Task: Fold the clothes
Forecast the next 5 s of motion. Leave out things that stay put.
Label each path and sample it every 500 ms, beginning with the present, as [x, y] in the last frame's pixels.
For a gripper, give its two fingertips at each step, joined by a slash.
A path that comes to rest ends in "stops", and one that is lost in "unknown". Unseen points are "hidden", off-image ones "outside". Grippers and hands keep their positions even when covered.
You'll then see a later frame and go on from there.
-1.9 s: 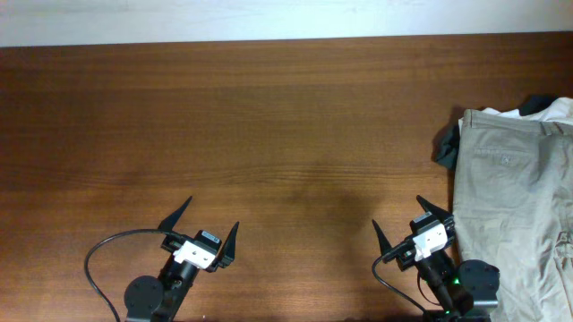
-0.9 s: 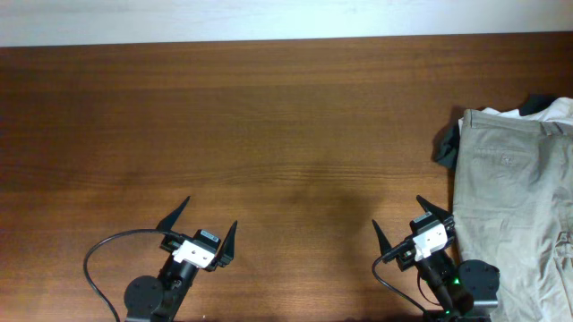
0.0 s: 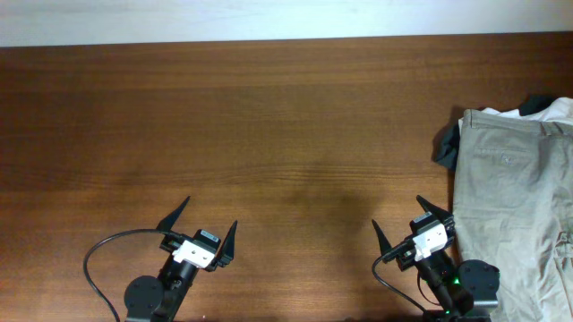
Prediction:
khaki shorts: [528, 224] [528, 224] [528, 224] [528, 224] [528, 224] [528, 224] [528, 224] [528, 224] [447, 203] [365, 183] [363, 183]
robot's left gripper: [190, 198]/[234, 221] [190, 198]/[234, 221] [188, 198]/[232, 220] [182, 163]/[230, 191] [205, 103]/[245, 130] [206, 134]/[244, 145] [206, 136]/[244, 146] [206, 136]/[244, 146] [206, 135]/[244, 146] [114, 101]/[166, 105] [287, 106]/[287, 106]
robot's right gripper: [374, 220]/[416, 197] [374, 220]/[416, 197] [374, 220]/[415, 197] [384, 175]/[424, 166] [386, 137]/[428, 141] [433, 128]/[473, 147] [459, 128]/[485, 140] [452, 136]/[486, 148] [500, 98]/[501, 98] [221, 129]/[253, 107] [389, 82]/[390, 82]

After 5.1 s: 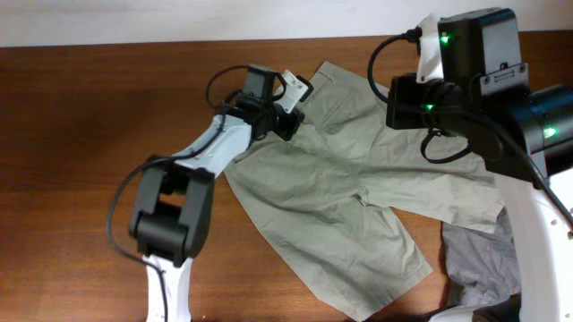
khaki shorts: [363, 182] [294, 166] [235, 165] [246, 163] [257, 162] [266, 161] [266, 161] [268, 160] [279, 157] [286, 165] [281, 159]
robot's left gripper: [302, 113]/[302, 113] [209, 120]/[209, 120] [84, 82]/[137, 84] [87, 97]/[142, 99] [76, 196]/[122, 174] [147, 248]/[166, 231] [164, 237]/[164, 237] [165, 237]/[165, 237] [157, 218]/[157, 218] [138, 206]/[138, 206] [148, 158]/[149, 158]
robot's right gripper: [392, 93]/[392, 93] [393, 99]/[393, 99] [347, 169]/[370, 168] [391, 180]/[396, 181] [397, 160]/[427, 167] [378, 245]/[401, 254] [376, 248]/[399, 258] [375, 259]/[381, 263] [418, 210]/[418, 210] [427, 144]/[427, 144] [373, 93]/[373, 93]

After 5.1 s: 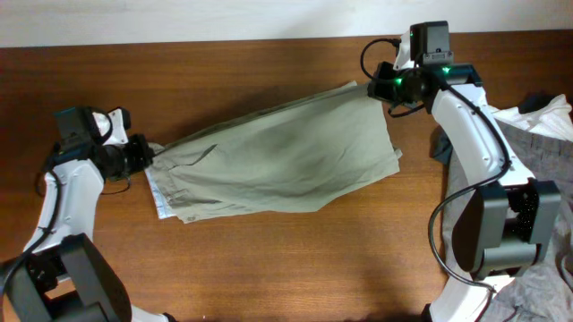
khaki shorts: [279, 157] [275, 158] [275, 160] [278, 159] [277, 158] [276, 157] [278, 161] [279, 164] [266, 166] [242, 162] [251, 159]
robot's left gripper: [151, 153]/[151, 153] [133, 191]/[157, 179] [179, 199]/[181, 198] [174, 202]/[189, 197] [172, 204]/[191, 197] [172, 197]/[192, 190] [165, 185]/[179, 181] [153, 185]/[176, 173] [190, 186]/[190, 186] [181, 118]/[181, 118] [258, 144]/[268, 142]
robot's right gripper: [373, 87]/[373, 87] [414, 124]/[440, 134] [382, 168]/[382, 168] [370, 80]/[390, 81] [348, 85]/[348, 85] [375, 117]/[402, 126] [385, 184]/[396, 188] [342, 163]/[349, 164] [328, 184]/[332, 185] [368, 161]/[372, 162] [368, 161]/[372, 162]

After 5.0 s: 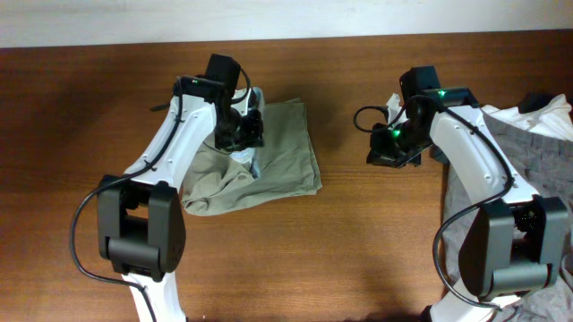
khaki shorts: [251, 159] [250, 160] [250, 161] [251, 162] [252, 163] [252, 163] [262, 166] [272, 170] [283, 174] [284, 174] [268, 157]
robot's left gripper: [259, 144]/[264, 143] [213, 127]/[236, 124] [209, 190]/[233, 190] [210, 180]/[237, 179] [208, 145]/[236, 146] [209, 141]/[238, 143] [200, 146]/[231, 147] [269, 153]/[269, 153] [211, 115]/[226, 115] [205, 198]/[239, 195] [253, 204]/[254, 203]
robot's right gripper: [368, 161]/[372, 162] [303, 156]/[319, 151] [264, 152]/[264, 152] [286, 162]/[299, 164] [304, 207]/[304, 207] [257, 202]/[273, 195] [324, 202]/[337, 199] [301, 192]/[301, 192] [305, 179]/[306, 179] [315, 159]/[317, 158] [317, 167]/[317, 167]

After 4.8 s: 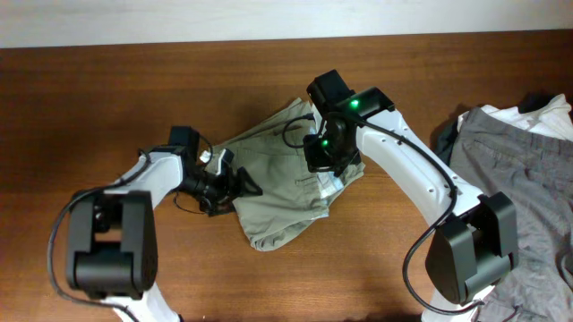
khaki shorts: [284, 174] [237, 123] [103, 127] [106, 130] [124, 129] [126, 133] stops
robot's left gripper: [240, 207]/[264, 193] [205, 128]/[205, 128] [110, 184]/[121, 167] [107, 118]/[107, 118] [165, 130]/[168, 129] [83, 107]/[142, 109] [86, 112]/[144, 113] [86, 114]/[143, 114] [86, 114]/[144, 115] [86, 114]/[144, 115] [108, 84]/[171, 99]
robot's right gripper: [317, 167]/[317, 167] [326, 167]/[326, 167] [327, 169]/[327, 169] [325, 166]/[326, 166] [324, 161]/[325, 161] [405, 108]/[473, 96] [410, 113]/[479, 101] [441, 174]/[500, 177] [411, 205]/[458, 208] [409, 200]/[456, 202] [409, 199]/[456, 202]

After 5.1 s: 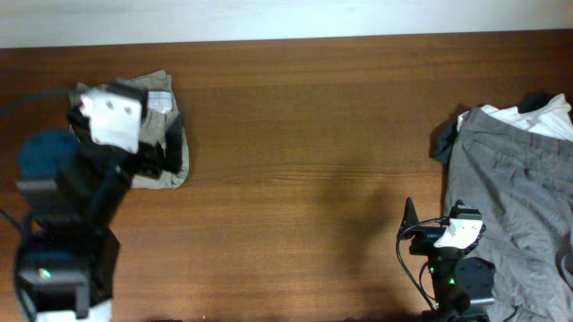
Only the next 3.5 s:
robot's left gripper: [118, 94]/[181, 112] [139, 180]/[198, 194] [143, 189]/[200, 198] [140, 204]/[191, 204] stops

